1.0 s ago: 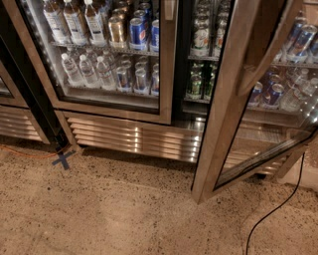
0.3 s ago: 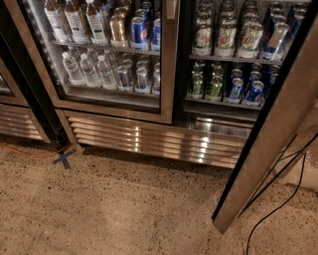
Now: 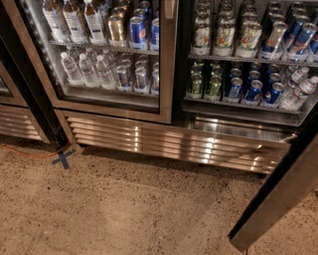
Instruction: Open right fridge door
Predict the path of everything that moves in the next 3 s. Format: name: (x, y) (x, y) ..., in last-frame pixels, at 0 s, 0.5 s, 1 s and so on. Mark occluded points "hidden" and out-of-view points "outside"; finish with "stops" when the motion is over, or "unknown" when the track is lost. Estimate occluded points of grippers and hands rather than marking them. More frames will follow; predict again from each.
steel-framed glass fridge door: (285, 189) (299, 191) (312, 182) (312, 146) (313, 137) stops

